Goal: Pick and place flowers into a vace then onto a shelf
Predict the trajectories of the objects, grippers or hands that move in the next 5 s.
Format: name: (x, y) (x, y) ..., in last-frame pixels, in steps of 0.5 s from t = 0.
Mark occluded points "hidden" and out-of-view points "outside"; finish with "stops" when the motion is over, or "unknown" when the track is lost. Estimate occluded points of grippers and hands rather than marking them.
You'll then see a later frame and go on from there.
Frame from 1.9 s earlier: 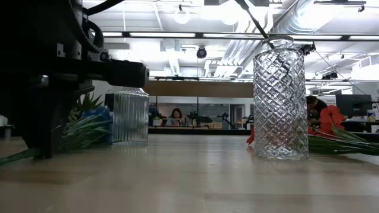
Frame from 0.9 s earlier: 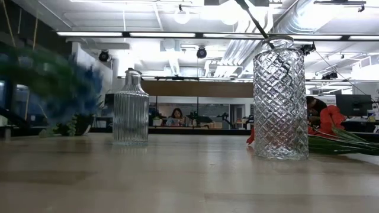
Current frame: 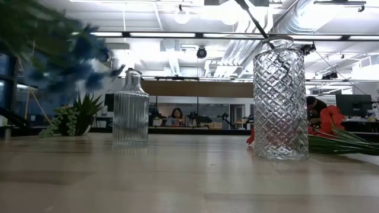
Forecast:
blue flower bunch: (50, 43) (126, 9) hidden hidden hidden hidden hidden hidden hidden hidden hidden

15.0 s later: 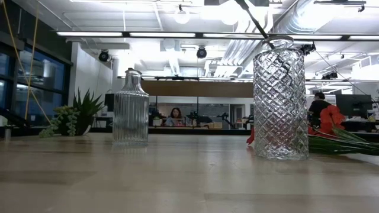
blue flower bunch: hidden hidden hidden hidden hidden hidden (290, 6) (286, 7) (281, 12) (280, 15) (281, 17)

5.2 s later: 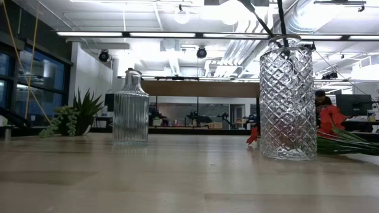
blue flower bunch: (282, 18) (283, 18) (282, 18) (281, 18) (279, 18) (277, 18) (275, 19) (274, 21) stops

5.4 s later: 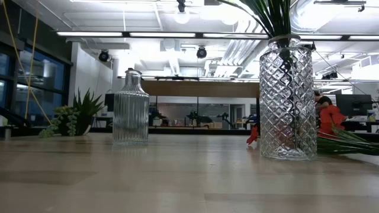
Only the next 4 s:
red flower bunch: (326, 135) (326, 135) (326, 135) (326, 135) (327, 135) (330, 136) (330, 137) (304, 141) (304, 141)

